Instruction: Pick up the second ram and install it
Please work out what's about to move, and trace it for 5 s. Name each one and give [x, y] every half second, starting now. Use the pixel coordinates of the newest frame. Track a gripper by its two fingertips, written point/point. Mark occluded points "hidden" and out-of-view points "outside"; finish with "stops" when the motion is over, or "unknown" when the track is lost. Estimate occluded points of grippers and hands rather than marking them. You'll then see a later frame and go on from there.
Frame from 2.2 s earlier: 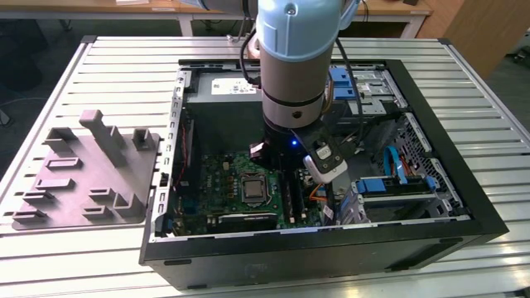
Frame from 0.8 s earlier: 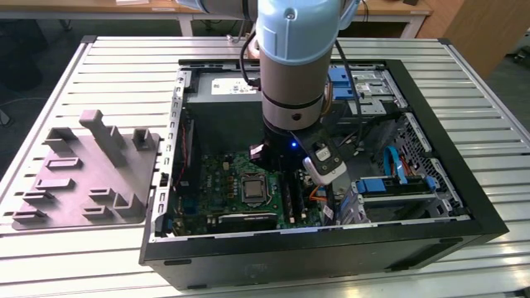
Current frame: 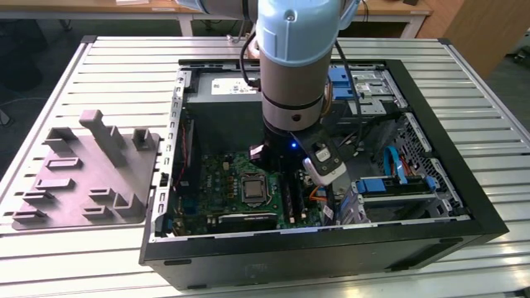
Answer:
gripper: [289, 181]/[288, 181] [292, 181]/[284, 181] [293, 177]/[285, 178] [294, 172]/[286, 173] [295, 171]/[286, 172] [295, 171]/[286, 171] [295, 171]/[286, 171] [291, 171]/[290, 171] stops

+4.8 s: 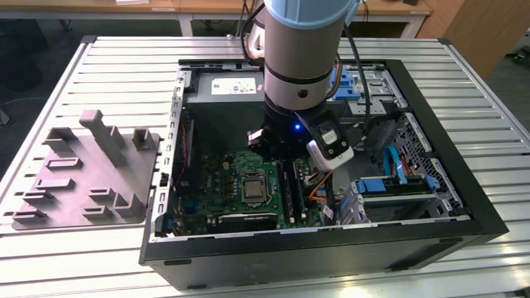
gripper: [287, 171]/[287, 171] [287, 169]/[287, 169] [287, 167]/[287, 167] [289, 166]/[289, 166] [289, 162]/[289, 162] [288, 159]/[288, 159] [287, 157]/[287, 157] stops

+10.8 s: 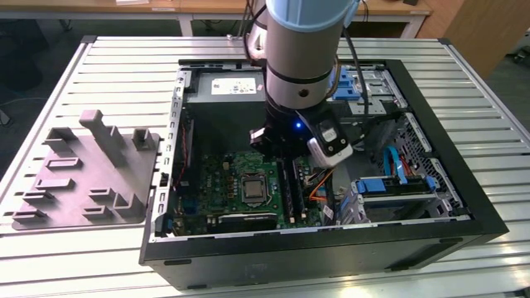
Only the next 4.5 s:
gripper: [288, 168]/[288, 168] [289, 176]/[289, 176] [290, 181]/[290, 181] [290, 184]/[290, 184] [290, 186]/[290, 186] [290, 186]/[290, 186] [290, 190]/[290, 190] [291, 193]/[291, 193] stops

